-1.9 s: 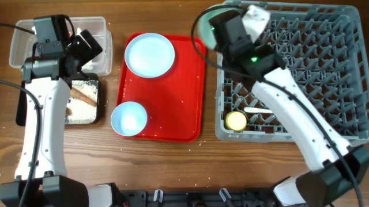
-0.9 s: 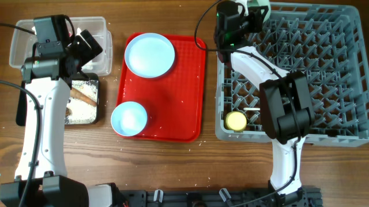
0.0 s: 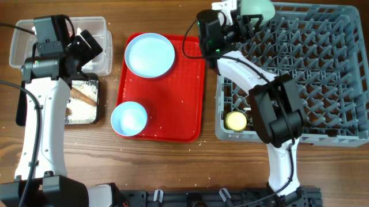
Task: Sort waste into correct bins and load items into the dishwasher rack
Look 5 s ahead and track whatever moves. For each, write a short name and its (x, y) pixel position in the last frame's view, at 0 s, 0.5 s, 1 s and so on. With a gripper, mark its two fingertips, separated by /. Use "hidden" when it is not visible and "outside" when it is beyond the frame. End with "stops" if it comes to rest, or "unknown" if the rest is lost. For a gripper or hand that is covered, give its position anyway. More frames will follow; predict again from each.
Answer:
pale green bowl: (257, 11) (255, 12) hidden (254, 12) (255, 13) (255, 12) (255, 13) (254, 13) (252, 14) (250, 16) (248, 19)
robot's right gripper: (246, 20)/(261, 16) (229, 22)/(250, 15) outside/(278, 8) (258, 18)/(268, 29) (265, 26)/(266, 26) (275, 14)/(279, 17) (269, 6)/(280, 18) (260, 20)/(266, 27) (262, 24)/(262, 24) outside (263, 15)/(263, 15)

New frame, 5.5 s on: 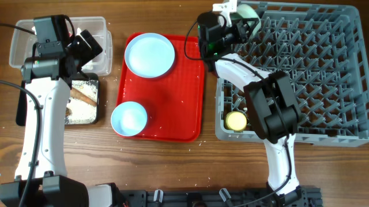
pale green bowl: (247, 21) (237, 36) stops
light blue bowl: (129, 118) (129, 118) (129, 118) (129, 118) (154, 107) (195, 88) (236, 69) (253, 60) (253, 58) (250, 60) (236, 70)
robot's right gripper: (253, 20)/(257, 20) (226, 13)/(241, 11) (188, 20)/(205, 18) (154, 59)/(173, 50) (137, 94)/(149, 95) (149, 114)/(150, 114) (239, 70)/(239, 70) (264, 61)/(264, 61) (262, 55)/(263, 55) (247, 68)/(259, 63) (223, 82)/(243, 72)

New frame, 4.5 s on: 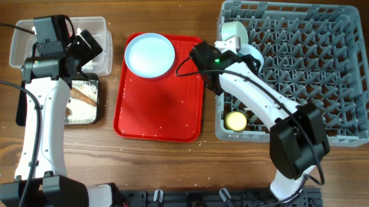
light blue bowl: (250, 60) (236, 70) hidden (235, 71) (235, 71) (235, 71) hidden (235, 71) stops
light blue plate: (150, 55) (150, 55) (150, 55) (150, 55) (153, 59) (156, 75) (177, 58) (247, 46) (278, 34) (273, 36) (271, 37)
robot's right gripper: (247, 68)/(259, 63) (223, 82)/(243, 72) (160, 38)/(181, 33) (166, 65)/(177, 69) (174, 71)/(179, 73) (181, 74)/(181, 74) (203, 41)/(204, 41) (288, 25)/(289, 25) (306, 18)/(307, 18) (286, 30)/(297, 25) (278, 34)/(316, 30)

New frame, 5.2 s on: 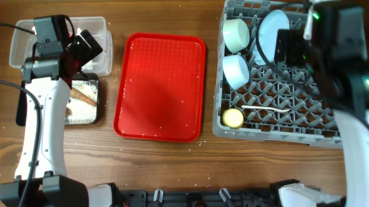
robot's left gripper: (67, 61)/(93, 43) (67, 61)/(93, 43) (67, 61)/(93, 43) (67, 61)/(93, 43) (67, 61)/(93, 43) (67, 61)/(93, 43) (67, 61)/(93, 43) (67, 61)/(93, 43) (67, 61)/(93, 43) (50, 59)/(81, 39) (66, 77)/(96, 66)
robot's right gripper: (282, 38)/(326, 37) (254, 52)/(292, 46) (252, 46)/(290, 37) (270, 83)/(309, 75) (260, 104)/(294, 96) (256, 109)/(288, 101) stops

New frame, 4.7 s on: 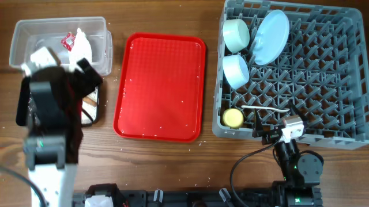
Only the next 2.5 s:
robot's left gripper: (55, 79)/(86, 61) (80, 95)/(109, 88) (87, 111)/(117, 106) stops

